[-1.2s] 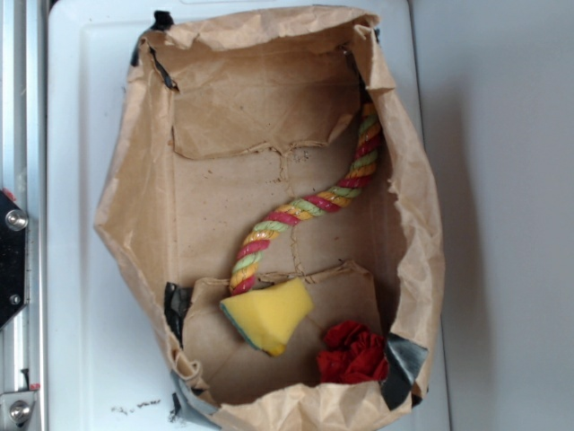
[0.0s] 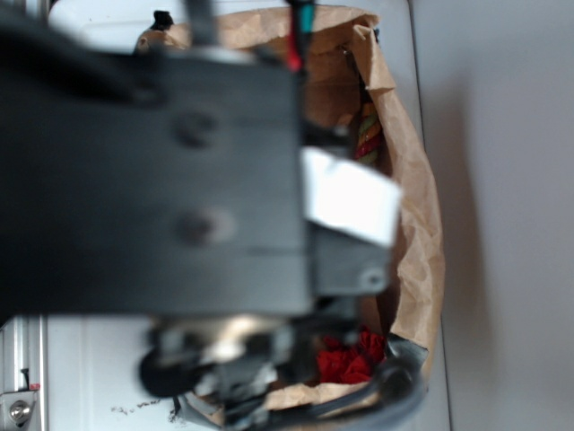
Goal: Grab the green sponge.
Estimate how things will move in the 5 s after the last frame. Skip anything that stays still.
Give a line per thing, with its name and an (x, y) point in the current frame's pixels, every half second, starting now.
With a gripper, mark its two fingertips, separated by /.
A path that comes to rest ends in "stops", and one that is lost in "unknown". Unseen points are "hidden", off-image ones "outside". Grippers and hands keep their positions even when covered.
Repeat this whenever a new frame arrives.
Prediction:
black robot gripper: (220, 346)/(220, 215) (237, 340)/(235, 220) (253, 334)/(251, 224) (270, 329)/(266, 228) (267, 330)/(264, 230) (258, 333)/(258, 232) (249, 337)/(251, 233) (268, 345)/(269, 248) (279, 361)/(279, 267) (278, 370)/(278, 278) (279, 366)/(279, 278)

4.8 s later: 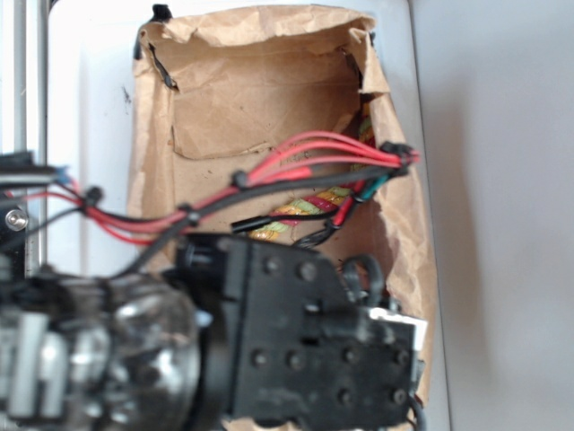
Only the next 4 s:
yellow and green sponge: hidden hidden hidden hidden hidden hidden (213, 183) (215, 154) (250, 205)
black robot gripper: (278, 368)/(278, 278) (280, 362)/(280, 281) (280, 351)/(280, 293) (279, 343)/(279, 305) (275, 345)/(275, 312) (270, 315)/(270, 284) (248, 235)/(248, 200) (240, 171)/(240, 134) (278, 223)/(278, 181)

